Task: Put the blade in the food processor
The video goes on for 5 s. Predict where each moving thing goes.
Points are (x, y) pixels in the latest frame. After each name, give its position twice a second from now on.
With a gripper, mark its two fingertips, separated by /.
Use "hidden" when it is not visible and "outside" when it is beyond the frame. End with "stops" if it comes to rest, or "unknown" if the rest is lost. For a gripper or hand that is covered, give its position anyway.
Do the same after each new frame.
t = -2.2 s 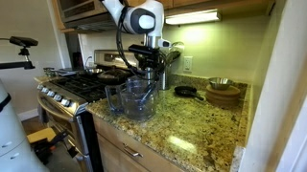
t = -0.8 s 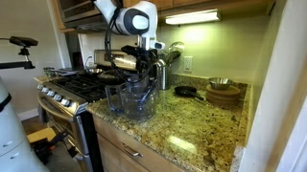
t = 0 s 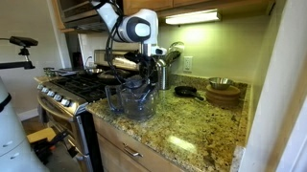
gripper: (152, 89)/(144, 84) (152, 91)/(148, 88) (154, 91)/(150, 88) (157, 90)/(154, 88) (157, 89)/(153, 87) (153, 89)/(150, 86) (148, 85)/(145, 83) (145, 87)/(142, 85) stops

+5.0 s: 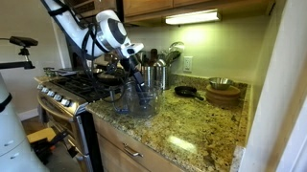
gripper: (144, 89)/(140, 84) (143, 83)/(138, 78) (140, 73)/(134, 70) (134, 74)/(131, 73) (129, 77)/(129, 77) (128, 82)/(128, 82) (130, 87)/(130, 87) (136, 86)/(136, 85) (138, 85)/(137, 84) (137, 79)/(134, 75) (138, 73)/(131, 69)

